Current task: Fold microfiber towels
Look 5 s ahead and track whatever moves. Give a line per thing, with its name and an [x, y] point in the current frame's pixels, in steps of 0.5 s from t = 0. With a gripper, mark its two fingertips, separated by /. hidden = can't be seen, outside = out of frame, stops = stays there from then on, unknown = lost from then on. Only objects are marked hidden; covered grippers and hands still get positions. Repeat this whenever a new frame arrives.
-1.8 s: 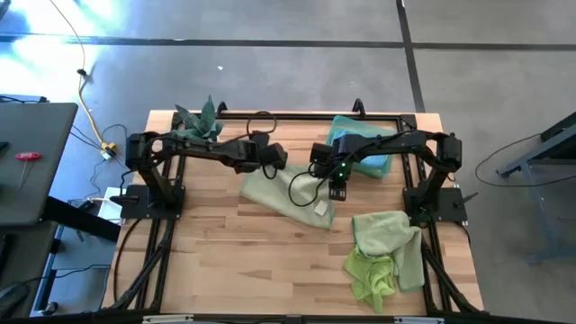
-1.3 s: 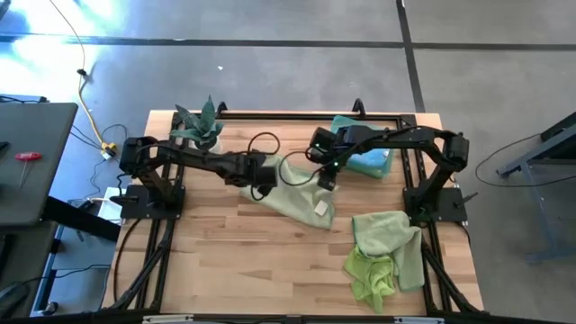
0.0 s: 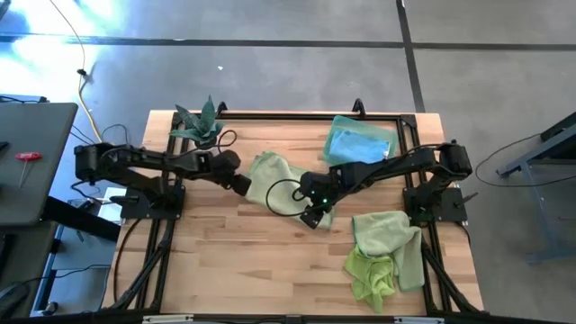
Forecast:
robot's left gripper: [240, 182]/[245, 185] [245, 175]/[249, 177] [250, 177]/[254, 179] [251, 176]/[255, 178] [253, 179]/[255, 180] [251, 185]/[251, 185] [240, 189]/[240, 189] [240, 188]/[242, 189] [237, 179]/[240, 184] [233, 220]/[231, 226] [239, 230]/[237, 240]
robot's right gripper: [307, 220]/[310, 216] [306, 219]/[309, 215] [306, 219]/[309, 215] [306, 219]/[309, 215] [306, 219]/[309, 215] [306, 219]/[309, 215] [306, 219]/[309, 215] [307, 220]/[310, 216] [309, 210]/[312, 205] [318, 228]/[321, 221] [315, 227]/[321, 216]

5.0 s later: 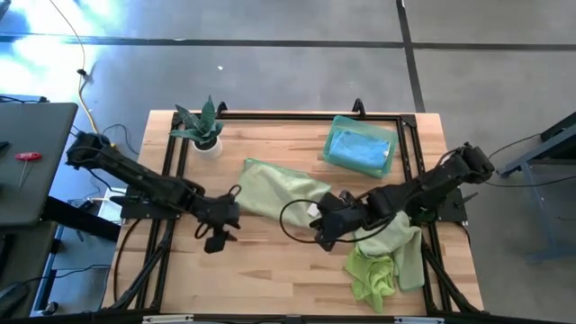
pale green microfiber towel with white tag: [280, 193] [280, 193] [280, 193] [280, 193] [280, 193] [281, 194] [282, 194] [276, 196] [271, 197] [269, 195] [271, 212]
robot's left gripper: [239, 230]/[237, 240] [252, 210]/[248, 224] [250, 201]/[248, 214] [247, 201]/[245, 214] [249, 196]/[248, 208] [248, 206]/[248, 208] [248, 208]/[248, 208] [245, 195]/[245, 195] [242, 190]/[242, 190] [245, 163]/[245, 163] [245, 208]/[245, 208]
robot's right gripper: [315, 227]/[321, 216] [316, 230]/[320, 215] [311, 245]/[313, 229] [309, 238]/[313, 224] [309, 234]/[315, 221] [313, 228]/[313, 227] [313, 226]/[313, 226] [307, 212]/[307, 212] [308, 196]/[308, 196] [311, 171]/[311, 171] [306, 214]/[306, 214]

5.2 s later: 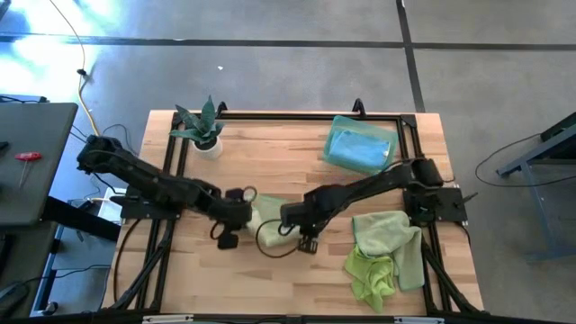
pale green microfiber towel with white tag: [272, 220] [271, 224] [269, 229] stops
robot's left gripper: [247, 227]/[247, 227] [241, 248]/[241, 249] [235, 249]/[235, 256] [230, 229]/[229, 236] [228, 208]/[228, 215] [235, 204]/[235, 212] [251, 189]/[252, 197] [254, 176]/[255, 184] [260, 166]/[262, 172] [254, 215]/[253, 220] [248, 227]/[248, 233]
robot's right gripper: [306, 233]/[306, 233] [303, 255]/[303, 255] [319, 265]/[320, 255] [323, 262]/[325, 252] [311, 250]/[318, 244] [287, 239]/[289, 229] [289, 233]/[287, 224] [299, 244]/[297, 234] [321, 238]/[325, 230] [312, 237]/[316, 236] [302, 273]/[309, 274]

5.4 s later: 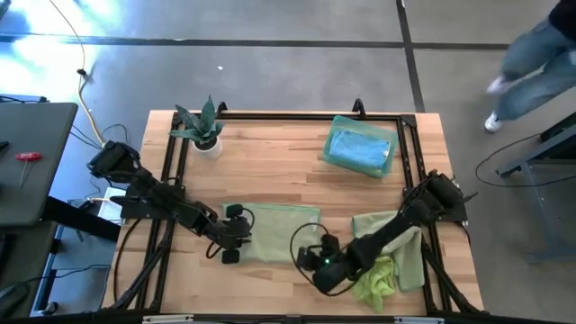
pale green microfiber towel with white tag: [268, 233] [268, 233] [268, 233] [268, 233] [268, 233] [264, 231] [255, 230] [250, 230] [245, 229] stops
robot's left gripper: [251, 236]/[250, 242] [254, 241]/[254, 247] [254, 241]/[254, 247] [254, 242]/[253, 248] [252, 245]/[252, 250] [250, 243]/[249, 249] [239, 231]/[238, 237] [230, 227]/[229, 232] [222, 225]/[221, 231] stops
robot's right gripper: [302, 266]/[309, 269] [315, 268]/[323, 270] [309, 261]/[317, 263] [309, 256]/[314, 258] [309, 251]/[309, 251] [297, 252]/[297, 252] [275, 228]/[275, 228] [251, 228]/[251, 228] [227, 236]/[227, 236] [224, 236]/[224, 236] [222, 240]/[226, 239]

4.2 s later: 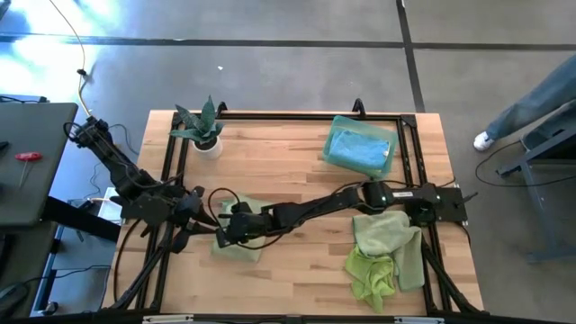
pale green microfiber towel with white tag: [243, 229] [243, 228] [242, 228] [242, 228] [248, 228] [269, 231] [292, 235] stops
robot's left gripper: [219, 225]/[217, 231] [218, 225]/[217, 231] [220, 221]/[219, 227] [220, 220]/[219, 226] [220, 221]/[219, 227] [223, 215]/[222, 221] [232, 201]/[233, 206] [244, 212]/[245, 217] [272, 218]/[273, 225] [266, 203]/[268, 211] [277, 155]/[281, 162]
robot's right gripper: [224, 236]/[224, 236] [224, 236]/[224, 236] [222, 253]/[230, 249] [242, 236]/[249, 228] [256, 232]/[259, 223] [301, 238]/[302, 228] [306, 239]/[305, 229] [306, 236]/[306, 225] [313, 241]/[312, 229] [314, 243]/[313, 231] [323, 247]/[324, 235]

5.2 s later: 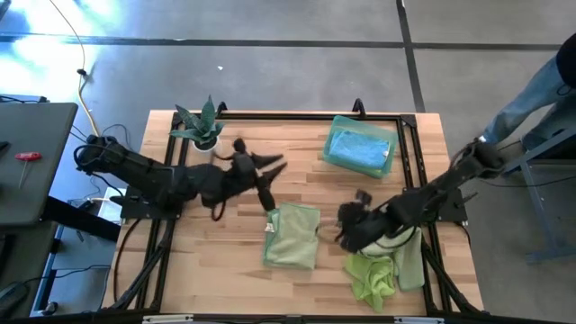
pale green microfiber towel with white tag: [292, 236] [292, 236] [290, 236] [290, 236] [290, 236] [292, 234] [296, 229] [329, 198] [355, 158] [369, 152] [368, 152]
robot's left gripper: [284, 157]/[288, 163] [293, 220]/[296, 225] [276, 235]/[278, 240] [271, 240]/[272, 243] [272, 242]/[273, 244] [272, 242]/[274, 244] [278, 225]/[279, 227] [267, 178]/[268, 181] [248, 117]/[250, 120] [242, 94]/[244, 96] [239, 86]/[242, 88]
robot's right gripper: [335, 227]/[338, 217] [328, 223]/[334, 222] [319, 226]/[328, 226] [307, 229]/[316, 228] [302, 226]/[310, 225] [307, 225]/[307, 225] [310, 218]/[310, 218] [332, 187]/[333, 187] [354, 147]/[354, 147] [373, 135]/[373, 135] [361, 132]/[361, 132]

